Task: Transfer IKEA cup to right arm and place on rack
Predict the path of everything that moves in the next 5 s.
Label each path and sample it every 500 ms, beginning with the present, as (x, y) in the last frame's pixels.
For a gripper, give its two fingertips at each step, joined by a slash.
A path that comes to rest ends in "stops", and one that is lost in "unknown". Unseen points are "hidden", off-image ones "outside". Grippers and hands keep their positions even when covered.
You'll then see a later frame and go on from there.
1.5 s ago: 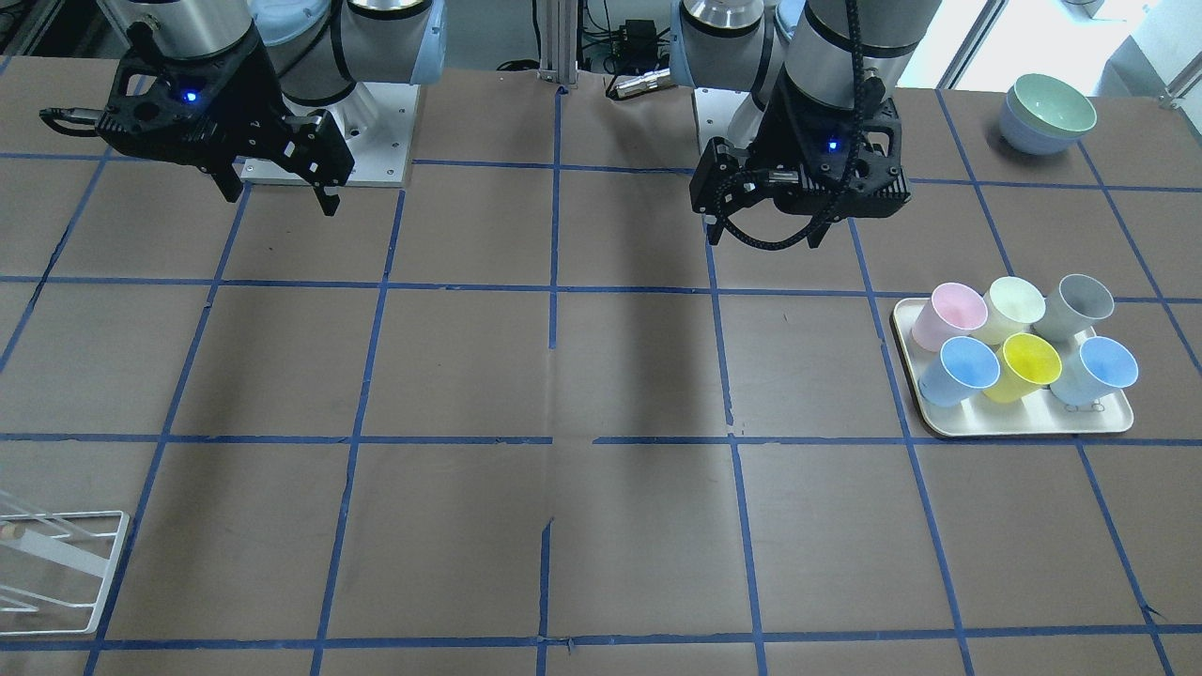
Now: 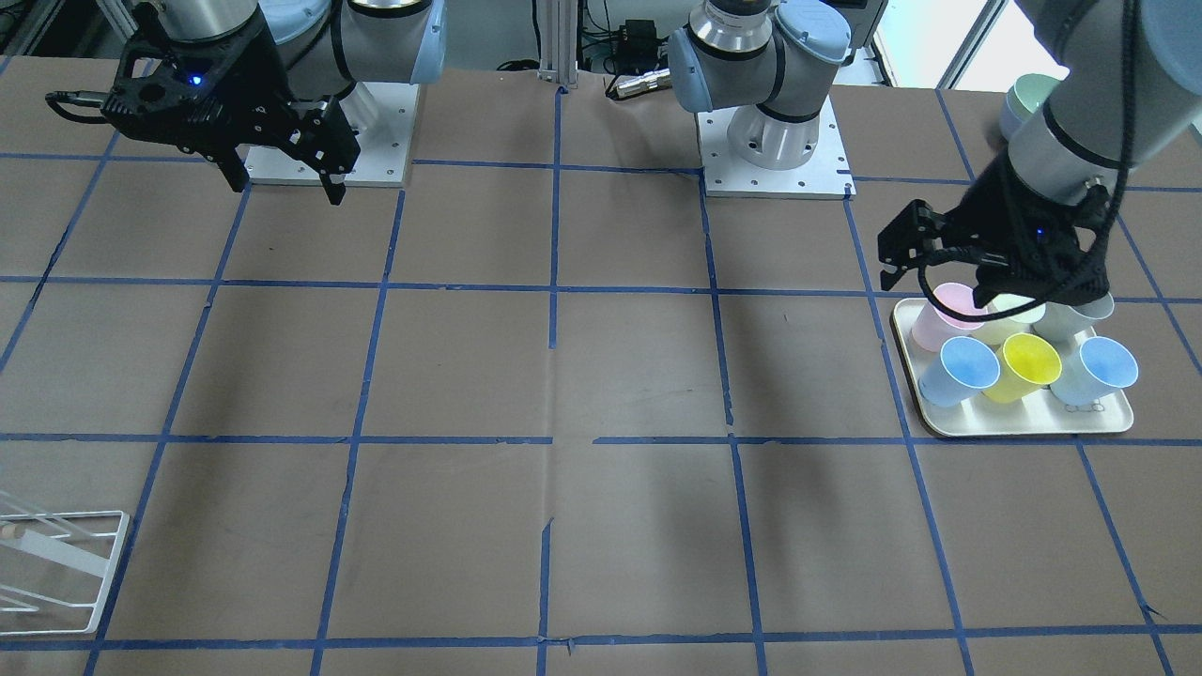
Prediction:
yellow cup: (1024, 368) (1024, 368) (1024, 368) (1024, 368) (1024, 368) (1024, 368) (1044, 354) (1061, 332) (940, 275) (811, 222) (671, 173)
robot's left gripper: (968, 300)/(884, 284) (1056, 353)/(979, 331) (1097, 371)/(1026, 341) (1089, 386)/(1028, 346) (1072, 398)/(1016, 359) (1048, 394)/(1025, 378) (1061, 380)/(1059, 379) (1096, 345)/(1093, 344) (979, 294)/(977, 292) (826, 243)/(825, 242) (677, 202)/(676, 200)
robot's right gripper: (337, 200)/(250, 189) (369, 198)/(285, 194) (449, 193)/(380, 211) (448, 164)/(409, 204) (435, 131)/(430, 196) (438, 122)/(439, 201) (438, 127)/(454, 197) (444, 133)/(463, 192) (443, 120)/(463, 188) (436, 113)/(462, 186) (432, 129)/(459, 197)

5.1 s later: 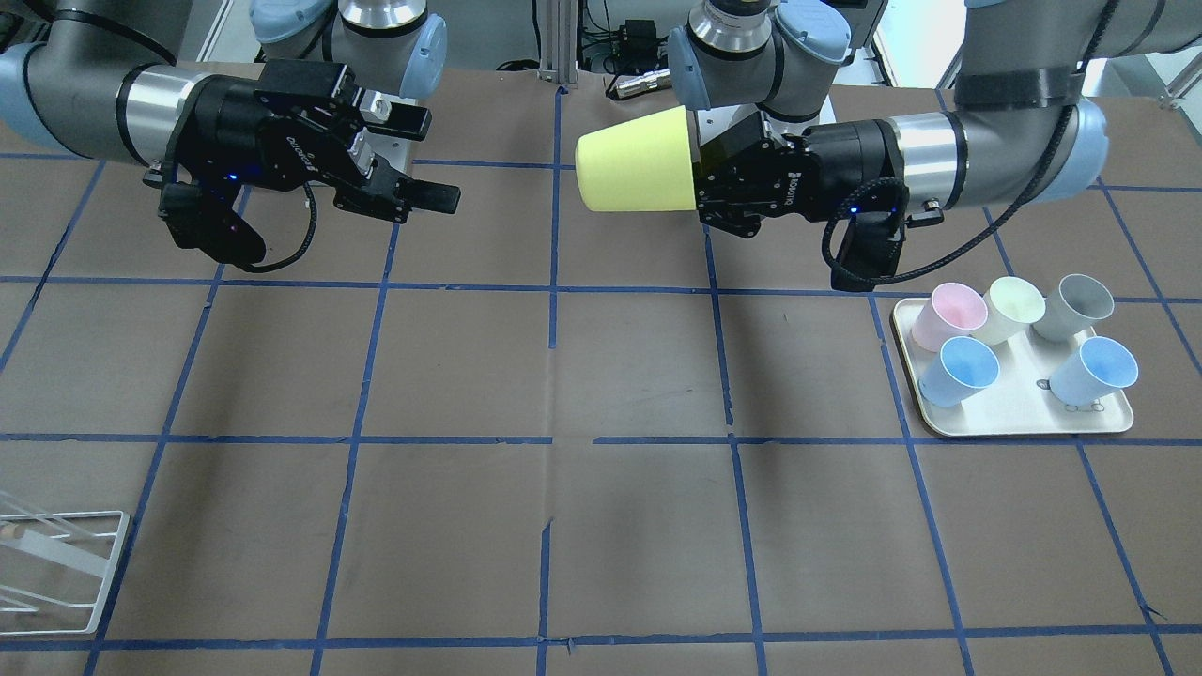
yellow cup: (637, 161) (606, 149) (575, 136) (544, 123) (543, 120) (543, 118) (540, 119) (517, 130) (448, 161) (361, 205) (275, 249)
robot's left gripper: (647, 194)/(646, 192) (581, 166)/(581, 164) (558, 158)/(558, 156) (551, 157)/(550, 154) (550, 157)/(550, 154) (551, 153)/(551, 150) (551, 153)/(551, 151) (562, 179)/(557, 130) (589, 195)/(572, 124) (656, 252)/(607, 207) (758, 281)/(685, 258)
robot's right gripper: (431, 133)/(458, 199) (430, 149)/(460, 203) (436, 135)/(467, 189) (468, 104)/(494, 163) (494, 92)/(515, 152) (501, 92)/(519, 147) (511, 98)/(524, 140) (497, 100)/(512, 144) (404, 134)/(432, 176) (353, 176)/(366, 209) (288, 222)/(258, 239)

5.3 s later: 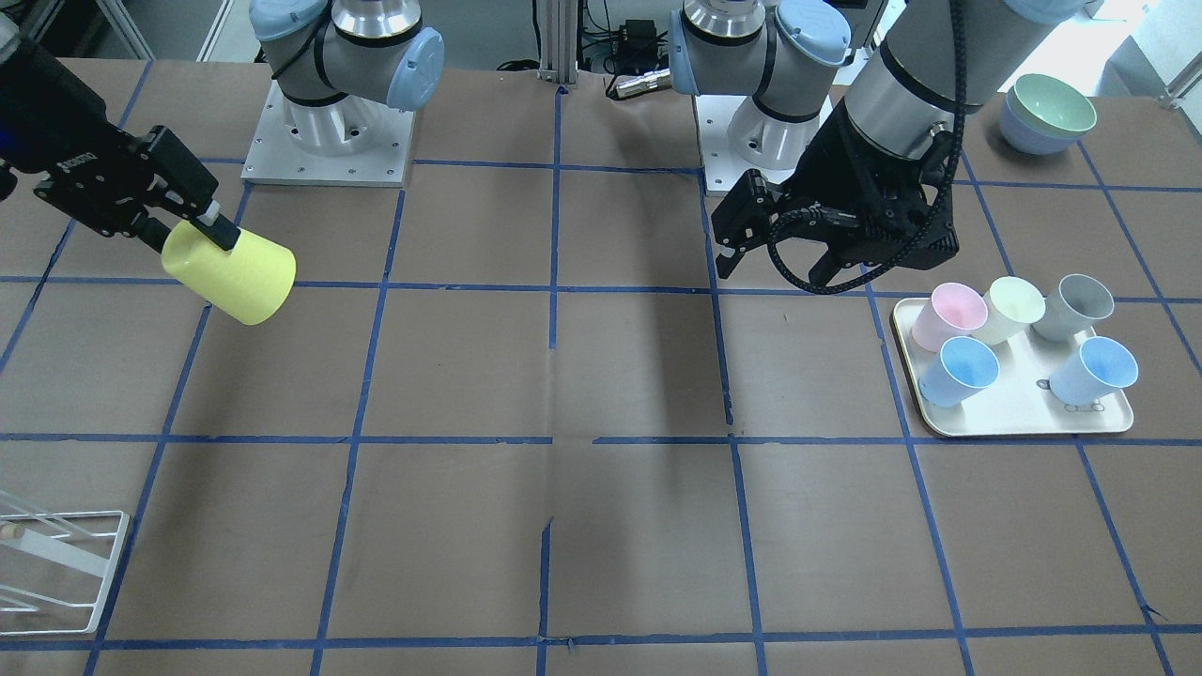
yellow cup: (229, 272) (148, 323) (66, 373) (23, 411) (15, 437) (8, 463) (12, 476) (21, 484) stops
robot's left gripper: (805, 285)/(721, 272) (842, 271)/(753, 271) (857, 271)/(766, 274) stops
robot's right gripper: (235, 244)/(189, 256) (134, 296)/(69, 303) (34, 357)/outside outside outside outside (8, 459)/outside (17, 471)/outside (27, 471)/outside (21, 444)/outside (77, 312)/outside

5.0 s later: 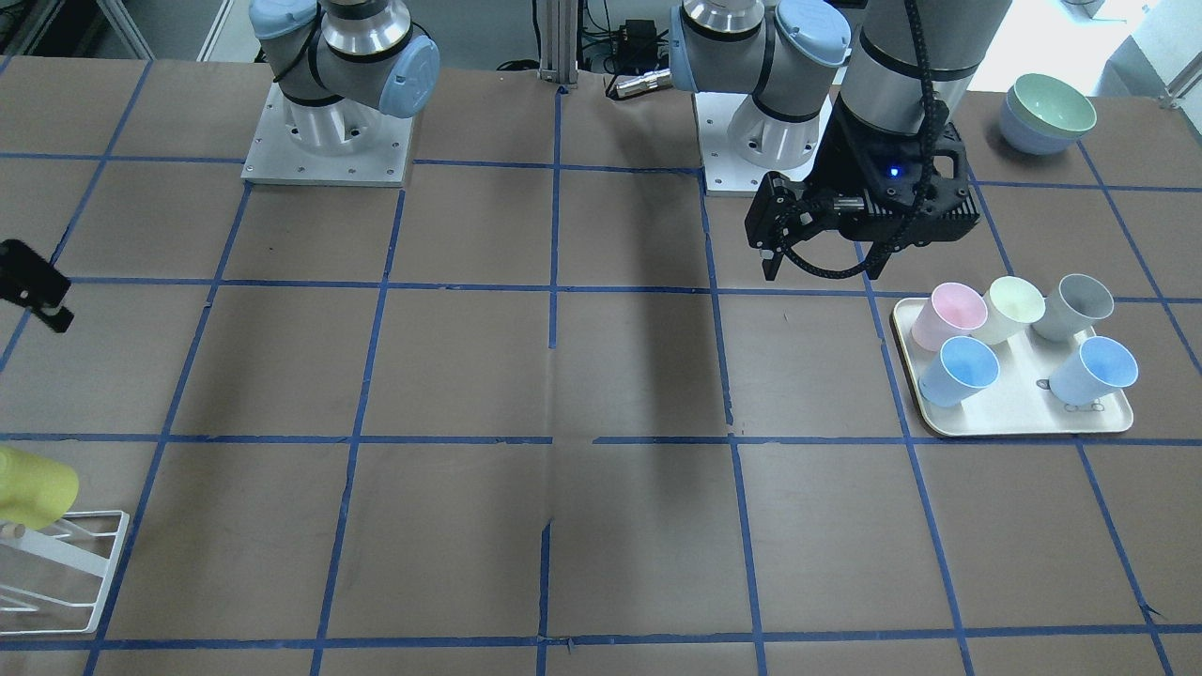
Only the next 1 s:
robot's right gripper: (74, 316)/outside (199, 250)/(109, 241) (303, 224)/(212, 216)

